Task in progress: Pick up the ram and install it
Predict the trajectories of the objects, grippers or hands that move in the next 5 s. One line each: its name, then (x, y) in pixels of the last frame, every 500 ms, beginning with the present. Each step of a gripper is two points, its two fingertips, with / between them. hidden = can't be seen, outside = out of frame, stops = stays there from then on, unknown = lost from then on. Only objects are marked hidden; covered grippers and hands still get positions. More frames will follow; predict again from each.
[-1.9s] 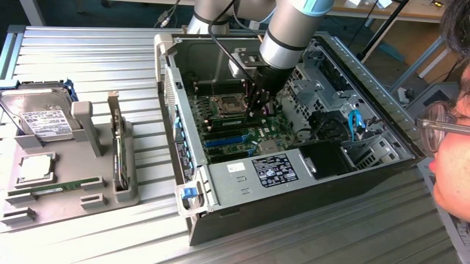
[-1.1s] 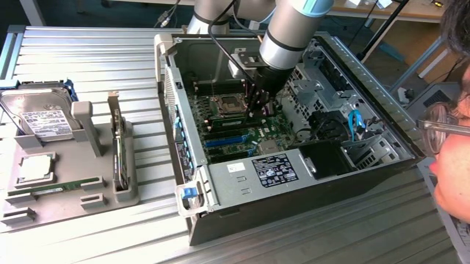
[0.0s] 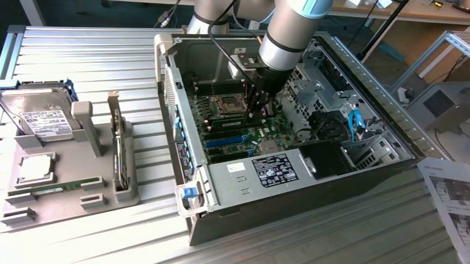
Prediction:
gripper: (248, 118)/(249, 119) (248, 119)/(248, 119) (248, 118)/(248, 120) (247, 116)/(250, 123) (246, 114)/(250, 124) (247, 114)/(250, 123) (247, 111)/(251, 120) (248, 108)/(252, 117) (249, 104)/(253, 113) (250, 99)/(255, 108) (252, 92)/(257, 101)

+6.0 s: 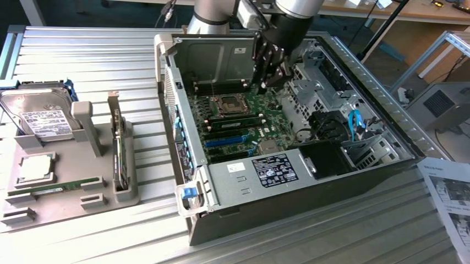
gripper: (255, 82)/(260, 92) (256, 79)/(261, 88) (257, 75)/(262, 84) (258, 71)/(263, 80) (259, 67)/(264, 77) (260, 67)/(264, 77) (260, 67)/(264, 77) (260, 67)/(264, 77) (260, 67)/(264, 77) (260, 69)/(264, 76) (262, 72)/(262, 72)

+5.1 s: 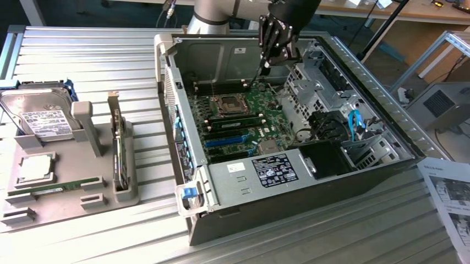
gripper: (262, 72)/(262, 72) (262, 72)/(262, 72) (264, 72)/(264, 72) (269, 72)/(269, 72) (271, 72)/(271, 72) (270, 73)/(270, 73) (269, 77)/(269, 78) (267, 83)/(267, 83) (265, 87)/(265, 87) (263, 91)/(263, 91) (262, 95)/(262, 95)

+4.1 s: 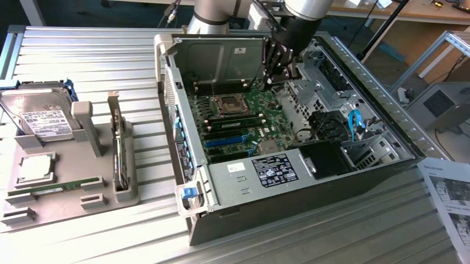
gripper: (265, 88)/(265, 88) (263, 92)/(263, 92) (262, 95)/(262, 96) (260, 100)/(260, 100) (259, 103)/(259, 103) (259, 105)/(259, 105) (258, 107)/(258, 107) (258, 110)/(258, 110) (257, 111)/(258, 111) (258, 111)/(258, 111) (261, 111)/(261, 111)

